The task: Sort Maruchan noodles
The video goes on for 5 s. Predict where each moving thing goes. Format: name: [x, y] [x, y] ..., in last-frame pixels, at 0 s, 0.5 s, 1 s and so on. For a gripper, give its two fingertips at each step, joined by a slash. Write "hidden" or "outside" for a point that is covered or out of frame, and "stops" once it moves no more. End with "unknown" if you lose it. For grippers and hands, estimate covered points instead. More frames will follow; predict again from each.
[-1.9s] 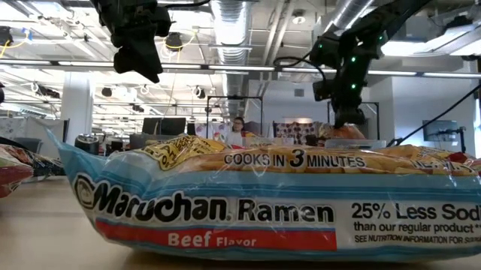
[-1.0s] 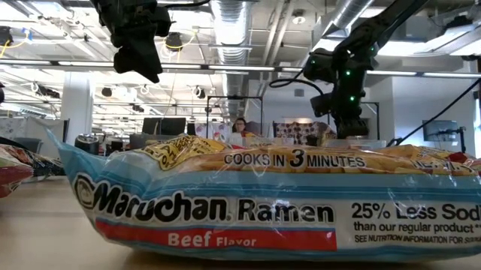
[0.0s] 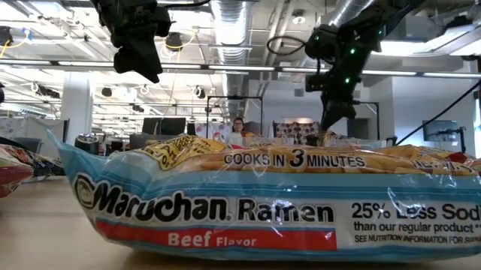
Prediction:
robot's left gripper: [158, 80]/[161, 73] [159, 80]/[161, 73] [159, 80]/[161, 73] [159, 80]/[161, 73] [159, 80]/[161, 73] [159, 80]/[161, 73] [158, 81]/[160, 73] [145, 88]/[147, 81] [147, 88]/[148, 80] [166, 71]/[165, 59] [147, 54]/[144, 32]
robot's right gripper: [322, 130]/[321, 127] [322, 139]/[321, 136] [325, 140]/[325, 137] [322, 139]/[322, 136] [323, 153]/[322, 149] [323, 156]/[322, 152] [314, 139]/[314, 135] [321, 123]/[321, 120] [329, 103]/[329, 101] [322, 51]/[322, 51] [324, 17]/[324, 19]

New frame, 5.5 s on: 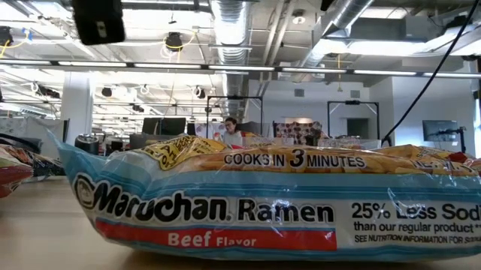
red ramen packet: [4, 171] [4, 171] [4, 171] [6, 171] [9, 171] [11, 171] [48, 166] [84, 160] [120, 155] [150, 159] [153, 160]
robot's left gripper: [110, 15]/outside [10, 11]/outside outside outside outside outside [11, 143]/[11, 143] [69, 119]/[68, 119] [134, 133]/[134, 133] [162, 143]/[162, 143] [171, 138]/[167, 134]
robot's right gripper: [325, 11]/[324, 13] [325, 10]/[324, 13] [321, 10]/[320, 12] [318, 9]/[318, 12] [317, 8]/[317, 11] [317, 8]/[317, 11] [316, 8]/[317, 11] [306, 11]/[308, 13] [306, 22]/[308, 23] [307, 30]/[310, 31] [308, 27]/[311, 30]

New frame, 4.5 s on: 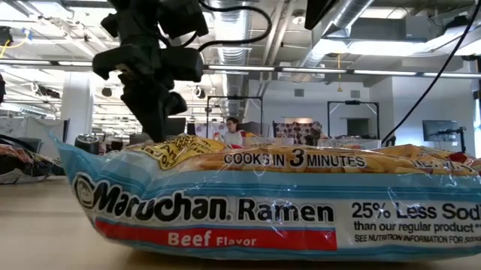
red ramen packet: [150, 159] [153, 160] [153, 160] [153, 160] [153, 160] [153, 160] [153, 160] [153, 160] [153, 160] [153, 160] [141, 158]
robot's left gripper: [162, 143]/[162, 143] [171, 138]/[167, 134] [180, 100]/[176, 92] [151, 48]/[146, 39] [141, 8]/outside [141, 9]/outside [142, 9]/outside [138, 12]/[136, 1] stops
robot's right gripper: [307, 30]/[310, 31] [308, 27]/[311, 30] [310, 17]/[311, 23] [294, 8]/[298, 22] outside/[246, 13] outside/[210, 5] [206, 10]/[207, 23] [175, 61]/[179, 68] [158, 116]/[163, 118] [157, 132]/[162, 133] [161, 171]/[168, 171]

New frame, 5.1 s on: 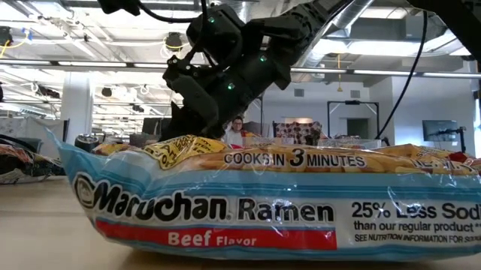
red ramen packet: [138, 157] [141, 152] [192, 123] [244, 94] [273, 101] [268, 106] [264, 121] [266, 130] [267, 134] [267, 139] [267, 143]
robot's right gripper: [165, 173]/[171, 173] [168, 167]/[169, 167] [200, 105]/[201, 105] [249, 80]/[250, 80] [286, 97]/[287, 97] [271, 101]/[273, 101] [270, 121]/[271, 121] [276, 128]/[277, 128] [276, 132]/[279, 132] [272, 131]/[282, 134] [267, 133]/[280, 137]

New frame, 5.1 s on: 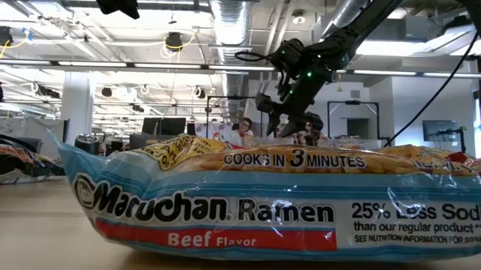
robot's left gripper: [139, 17]/[137, 7] [138, 17]/[136, 8] [138, 17]/[136, 8] [138, 17]/[136, 8] [138, 17]/[136, 8] [138, 17]/[136, 8] [138, 17]/[137, 8] [138, 18]/[136, 9] [136, 39]/[134, 32] [136, 52]/[133, 46] [136, 53]/[134, 47]
robot's right gripper: [266, 134]/[279, 138] [270, 99]/[279, 104] [267, 51]/[271, 67] outside/[271, 26] outside outside outside [306, 69]/[282, 79] [310, 132]/[284, 133] [308, 160]/[287, 158] [303, 168]/[302, 168]

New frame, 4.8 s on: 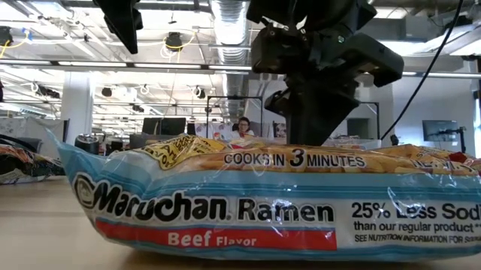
light blue ramen packet: [271, 162] [274, 160] [259, 118] [231, 83] [215, 63] [199, 42] [193, 39] [189, 39] [183, 48] [176, 62] [175, 86]
robot's left gripper: [136, 53]/[134, 47] [136, 53]/[134, 47] [133, 61]/[134, 53] [163, 43]/[171, 26] [170, 38]/[178, 18] [170, 36]/[177, 16] [171, 29]/[175, 10] [174, 21]/[174, 20] [173, 32]/[173, 32] [165, 43]/[165, 43] [164, 70]/[164, 70]
robot's right gripper: [310, 171]/[299, 172] [296, 153]/[295, 153] [269, 104]/[269, 104] [244, 74]/[244, 74] [226, 49]/[226, 49] [215, 35]/[215, 35] [209, 29]/[209, 29] [210, 30]/[210, 29] [220, 30]/[220, 23] outside outside

